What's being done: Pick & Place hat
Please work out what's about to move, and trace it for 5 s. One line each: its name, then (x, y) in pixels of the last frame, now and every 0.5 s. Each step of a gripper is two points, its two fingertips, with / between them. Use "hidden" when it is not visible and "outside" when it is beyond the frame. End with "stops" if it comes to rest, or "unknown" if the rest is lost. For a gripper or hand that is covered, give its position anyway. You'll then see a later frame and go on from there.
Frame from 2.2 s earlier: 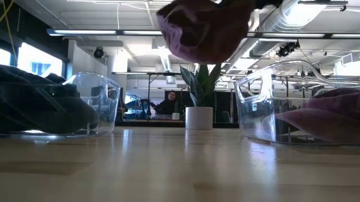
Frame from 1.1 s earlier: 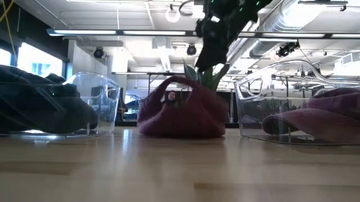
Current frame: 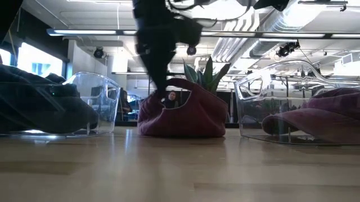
maroon baseball cap: (182, 111) (183, 97) (182, 110) (182, 113) (185, 117) (189, 121) (189, 122) (188, 122) (188, 122) (188, 117) (190, 106)
robot's left gripper: (166, 92)/(167, 93) (183, 56)/(182, 55) (181, 96)/(183, 92) (157, 73)/(162, 67) (206, 119)/(206, 119) (191, 93)/(191, 93) (148, 121)/(148, 121) (166, 88)/(166, 88) (185, 117)/(181, 118) (185, 130)/(183, 134) (191, 83)/(191, 82)
robot's right gripper: outside/(254, 8) outside/(255, 9) outside/(256, 10) (257, 1)/(256, 11) (255, 1)/(256, 11) outside/(256, 10) (255, 0)/(255, 10) outside/(255, 8) outside/(256, 8) outside/(256, 8) outside

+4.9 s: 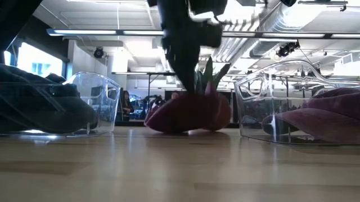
maroon baseball cap: (188, 111) (195, 89) (200, 76) (201, 75) (201, 73) (201, 62) (203, 34) (200, 21) (210, 19) (210, 22) (183, 44)
robot's left gripper: (188, 99)/(188, 99) (206, 31)/(206, 31) (211, 16)/(211, 16) (212, 15)/(212, 15) (212, 16)/(212, 16) (173, 37)/(174, 32) (167, 9)/(168, 4) (184, 5)/outside outside outside (157, 41)/(157, 40)
robot's right gripper: outside outside/(250, 3) outside/(225, 10) (226, 19)/(213, 26) (219, 18)/(212, 22) (212, 11)/(212, 12) outside outside outside outside (198, 9)/(198, 10)

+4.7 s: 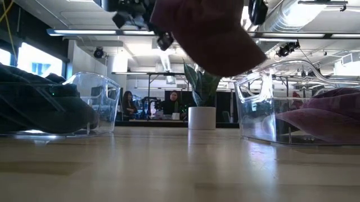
maroon baseball cap: (207, 24) (168, 58) (180, 98) (187, 122) (186, 123) (179, 123) (178, 123) (176, 123) (176, 94) (184, 59) (183, 49)
robot's left gripper: (183, 20)/(183, 19) (150, 38)/(150, 38) (140, 36)/(139, 36) (121, 58)/(121, 58) (114, 56)/(114, 55) (114, 54)/(114, 54) (109, 55)/(109, 55) (109, 55)/(109, 54) (114, 48)/(114, 47) outside (165, 6)/outside
robot's right gripper: outside (177, 10)/(177, 10) (192, 78)/(192, 81) (191, 51)/(193, 60) (186, 119)/(187, 120) (174, 118)/(177, 120) (158, 69)/(163, 85) (172, 141)/(175, 135) (166, 90)/(167, 92) (172, 17)/(172, 18) (173, 0)/(173, 2)

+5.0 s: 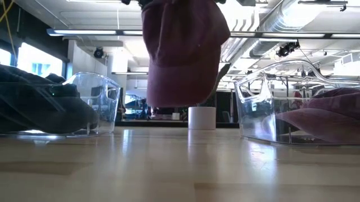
maroon baseball cap: (183, 49) (180, 47) (172, 51) (170, 49) (168, 47) (167, 51) (163, 58) (158, 58) (155, 40) (245, 15) (306, 24)
robot's left gripper: (165, 6)/outside (160, 17)/(152, 13) (153, 16)/(153, 16) (154, 17)/(154, 17) (154, 17)/(154, 17) (153, 18)/(152, 18) (148, 17)/(148, 17) (142, 21)/(142, 21) (135, 21)/(132, 18) (146, 33)/(134, 19) (155, 26)/(144, 12)
robot's right gripper: (173, 0)/(173, 2) outside outside outside (172, 16)/(170, 28) outside outside/(160, 15) (148, 3)/(153, 20) outside outside outside

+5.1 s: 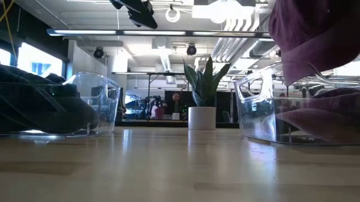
maroon baseball cap: (316, 27) (307, 38) (310, 73) (310, 84) (310, 95) (310, 107) (318, 107) (319, 109) (331, 109) (331, 109) (341, 110)
clear plastic bin with maroon caps: (301, 105) (301, 105) (301, 105) (301, 105) (301, 105) (301, 105) (307, 104) (308, 104) (315, 104) (315, 104) (322, 104)
robot's left gripper: (155, 26)/(144, 12) (158, 25)/(147, 10) (157, 25)/(146, 11) (157, 25)/(146, 11) (158, 24)/(147, 10) (161, 29)/(150, 15) (161, 30)/(151, 15) (167, 25)/(159, 9) (167, 24)/(161, 8) (165, 28)/(159, 13) (164, 30)/(157, 15)
robot's right gripper: outside (272, 7)/(273, 7) (281, 33)/(281, 33) (321, 68)/(326, 68) (345, 23)/(349, 35) outside outside (315, 89)/(316, 89) (337, 89)/(338, 89) (327, 73)/(327, 73) (327, 39)/(327, 39)

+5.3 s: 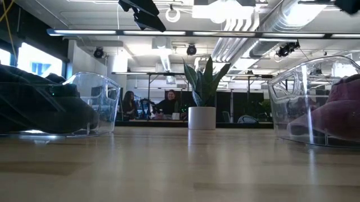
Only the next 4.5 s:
maroon baseball cap: (341, 110) (335, 110) (329, 110) stops
clear plastic bin with maroon caps: (322, 104) (318, 105) (313, 106) stops
robot's left gripper: (164, 29)/(157, 15) (162, 33)/(155, 19) (154, 21)/(148, 4) outside outside outside outside outside (84, 8)/(84, 8) (93, 35)/(93, 35)
robot's right gripper: outside outside (335, 1)/(335, 1) outside (281, 2)/(281, 2) (276, 20)/(276, 20) (292, 22)/(292, 22) (282, 52)/(282, 52) stops

